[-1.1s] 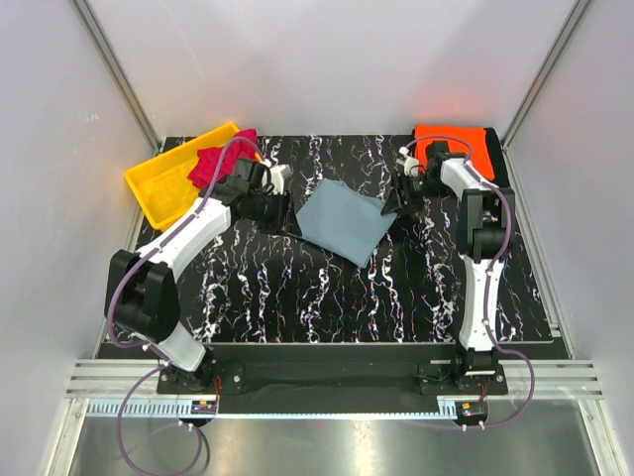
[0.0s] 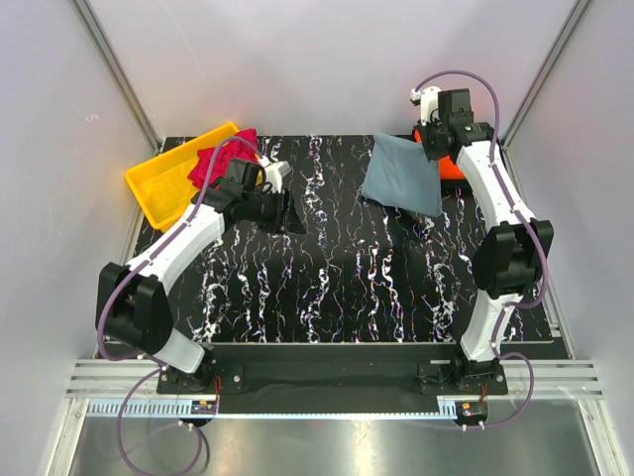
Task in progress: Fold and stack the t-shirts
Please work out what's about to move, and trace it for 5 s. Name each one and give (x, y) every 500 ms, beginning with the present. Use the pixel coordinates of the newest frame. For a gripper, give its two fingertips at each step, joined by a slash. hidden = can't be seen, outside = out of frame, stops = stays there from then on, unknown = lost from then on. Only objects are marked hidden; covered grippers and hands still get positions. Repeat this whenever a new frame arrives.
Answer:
grey-blue folded t-shirt: (402, 176) (431, 161) (449, 157) (438, 154) (426, 142) (437, 141) (446, 141) stops
robot's right gripper: (430, 152)/(430, 152) (465, 124)/(465, 124) (475, 126)/(475, 126) (457, 121)/(457, 121) (465, 120)/(465, 120) (486, 119)/(486, 119) (482, 110)/(482, 110) (479, 107)/(503, 106) (490, 128)/(504, 152) (487, 157)/(490, 174) (479, 168)/(481, 183)

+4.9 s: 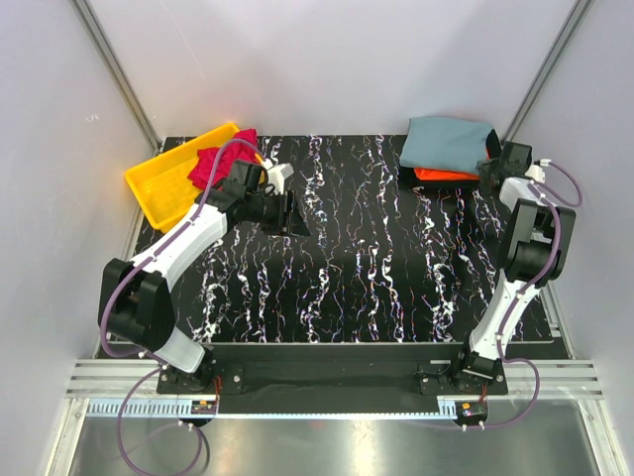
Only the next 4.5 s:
robot's left gripper: (297, 234)/(309, 234) (297, 234)/(309, 234) (298, 234)/(310, 234) (298, 235)/(310, 234) (298, 234)/(310, 234) (298, 234)/(311, 234) (298, 235)/(311, 235) (296, 233)/(309, 233) (267, 191)/(292, 201) (260, 218)/(284, 228)
robot's right gripper: (479, 168)/(481, 184) (482, 169)/(482, 170) (489, 165)/(489, 165) (497, 141)/(497, 141) (494, 170)/(494, 170) (499, 148)/(502, 154) (472, 167)/(473, 168) (484, 146)/(491, 158) (427, 179)/(451, 195) (429, 219)/(453, 231)

